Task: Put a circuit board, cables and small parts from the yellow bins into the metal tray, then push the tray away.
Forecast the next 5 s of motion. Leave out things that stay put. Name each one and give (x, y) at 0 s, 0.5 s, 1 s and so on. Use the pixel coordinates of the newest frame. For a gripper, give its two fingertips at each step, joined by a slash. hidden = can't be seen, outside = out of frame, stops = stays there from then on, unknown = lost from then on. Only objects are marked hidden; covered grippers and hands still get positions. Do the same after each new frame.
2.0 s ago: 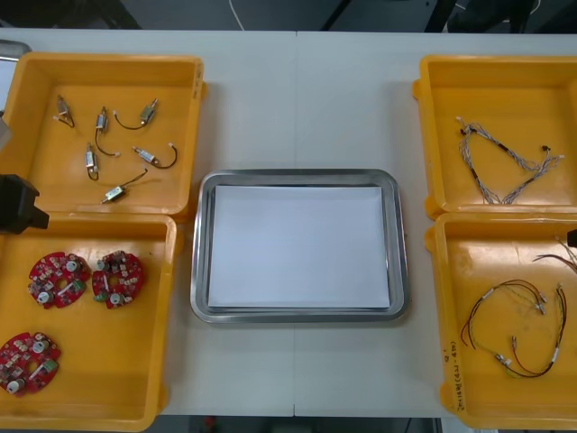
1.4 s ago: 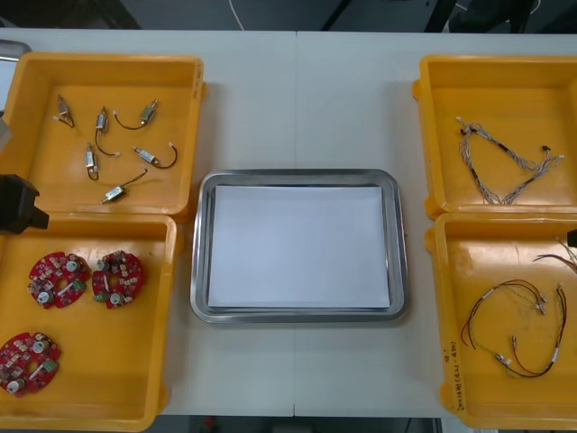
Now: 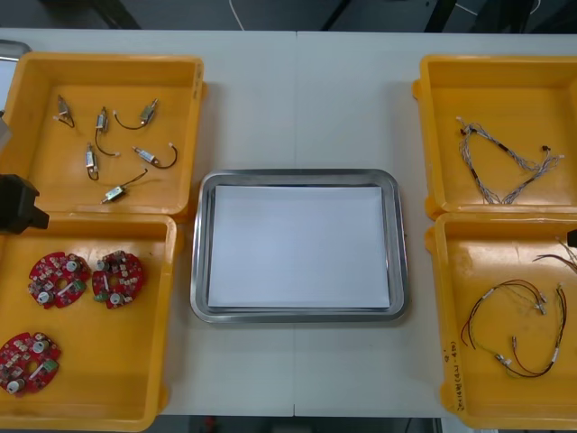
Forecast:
left gripper: (46, 221)/(7, 218) (46, 221)/(7, 218) (46, 221)/(7, 218) (46, 223)/(7, 221) (46, 226)/(7, 224) (46, 228)/(7, 226) (47, 240)/(7, 238) (51, 262)/(10, 261) (48, 284)/(8, 284) (43, 305)/(5, 306) (39, 327)/(2, 328)

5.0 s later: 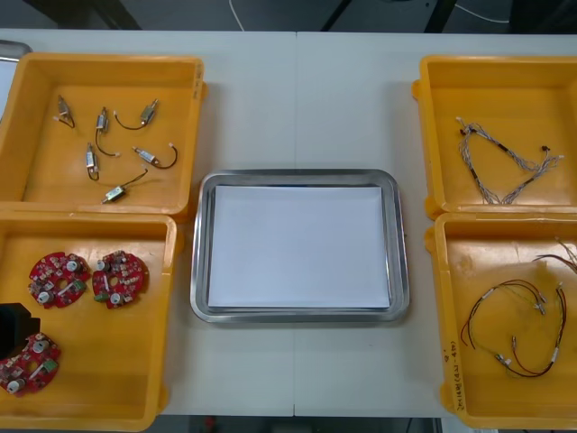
red, black and yellow cable: (567, 261) (567, 261) (567, 261) (567, 260) (567, 258) (567, 257) (567, 248) (568, 236) (569, 223) (562, 223) (553, 232)
left gripper: (39, 327)/(2, 328) (48, 334)/(9, 337) (57, 341)/(15, 345) (61, 343)/(18, 348) (61, 342)/(19, 347) (62, 341)/(20, 346) (57, 340)/(20, 344) (48, 338)/(20, 340) (39, 336)/(20, 337) (37, 334)/(5, 334) (46, 333)/(5, 334)

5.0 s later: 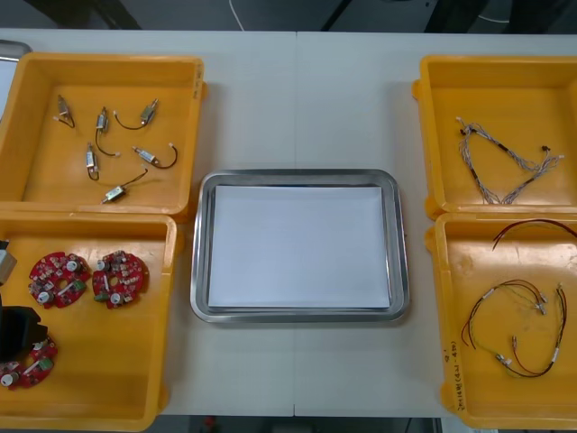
round red circuit board: (24, 359) (24, 359) (24, 359) (24, 359) (28, 355) (27, 353) (5, 347) (2, 308) (52, 262) (138, 254) (199, 262)
red, black and yellow cable: (553, 232) (546, 239) stops
left gripper: (46, 333)/(5, 334) (54, 336)/(12, 337) (60, 338)/(18, 339) (67, 340)/(23, 341) (54, 340)/(38, 341) (53, 338)/(38, 339) (27, 329)/(12, 330) (28, 291)/(12, 292) (79, 244)/(63, 245) (165, 236)/(148, 236) (226, 245)/(210, 245)

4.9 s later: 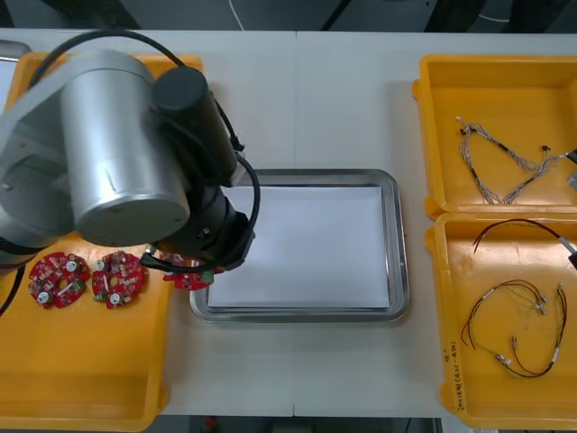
round red circuit board: (194, 260) (220, 272) (236, 281) (238, 278) stops
red, black and yellow cable: (543, 242) (543, 242) (543, 242) (543, 242) (543, 242) (540, 240) (507, 239) (447, 237) (378, 248) (354, 256) (345, 260)
left gripper: (221, 243)/(205, 243) (246, 256)/(231, 256) (261, 266)/(246, 265) (263, 262)/(246, 262) (274, 262)/(234, 259) (259, 228)/(218, 225) (205, 176)/(161, 176) (123, 134)/(79, 141) (81, 114)/(39, 122) (68, 98)/(26, 107) (69, 98)/(30, 108)
right gripper: (574, 256)/(571, 262) (574, 256)/(571, 262) (574, 256)/(571, 262) (574, 256)/(571, 262) (574, 256)/(571, 262) (572, 252)/(568, 257) (533, 237)/(529, 242) (468, 229)/(464, 235) (395, 237)/(392, 243) (366, 241)/(363, 247) (353, 244)/(351, 249)

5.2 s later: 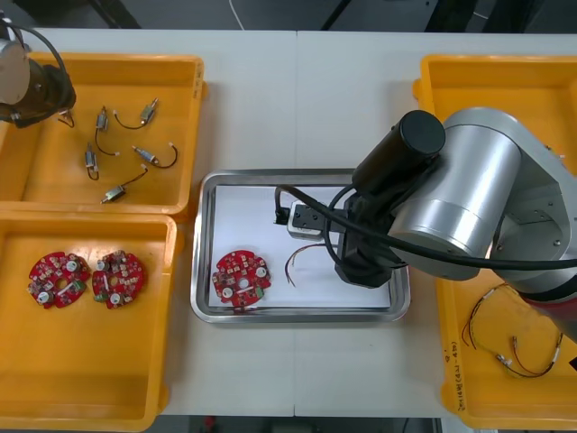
red, black and yellow cable: (337, 262) (334, 271) (332, 276) stops
small metal solenoid with wire: (64, 111) hidden hidden hidden hidden hidden hidden hidden (74, 105) (113, 110) (151, 114)
left gripper: (71, 103)/(32, 113) (81, 105)/(43, 115) (83, 105)/(48, 114) (82, 106)/(50, 113) (81, 106)/(51, 113) (75, 106)/(56, 111) (70, 106)/(60, 109) (67, 101)/(57, 104) (79, 99)/(68, 102) (118, 104)/(107, 106) (157, 108)/(146, 110)
right gripper: (344, 245)/(343, 251) (342, 253)/(341, 258) (342, 258)/(340, 263) (342, 259)/(340, 265) (343, 261)/(341, 266) (345, 253)/(341, 273) (348, 247)/(342, 280) (363, 238)/(354, 276) (407, 215)/(404, 250) (469, 183)/(479, 213) (531, 152)/(555, 175)

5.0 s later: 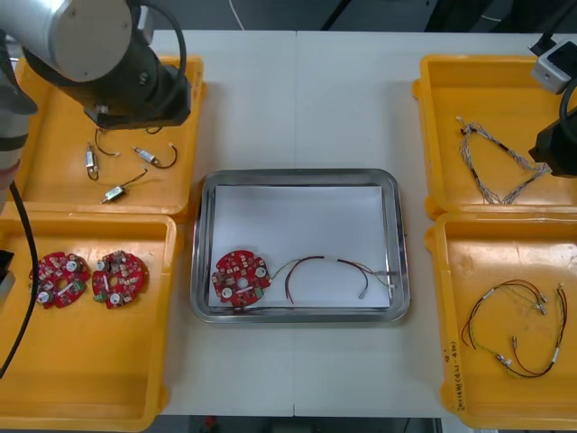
small metal solenoid with wire: (151, 114) hidden hidden hidden hidden (235, 222) stops
left gripper: (157, 108)/(146, 110) (221, 170)/(210, 170) (239, 197)/(229, 198) (237, 208)/(227, 209) (240, 216)/(230, 216) (246, 216)/(224, 217) (259, 214)/(221, 216) (212, 184)/(172, 187) (164, 154)/(122, 158) (117, 124)/(73, 128) (95, 136)/(53, 143)
right gripper: (531, 152)/(555, 175) (548, 144)/(551, 169) (545, 150)/(561, 164) (541, 143)/(572, 161) (537, 143)/(572, 161) (533, 150)/(563, 172) (524, 157)/(551, 180) (516, 160)/(542, 183) (509, 162)/(532, 186) (501, 165)/(523, 189) (502, 167)/(523, 191)

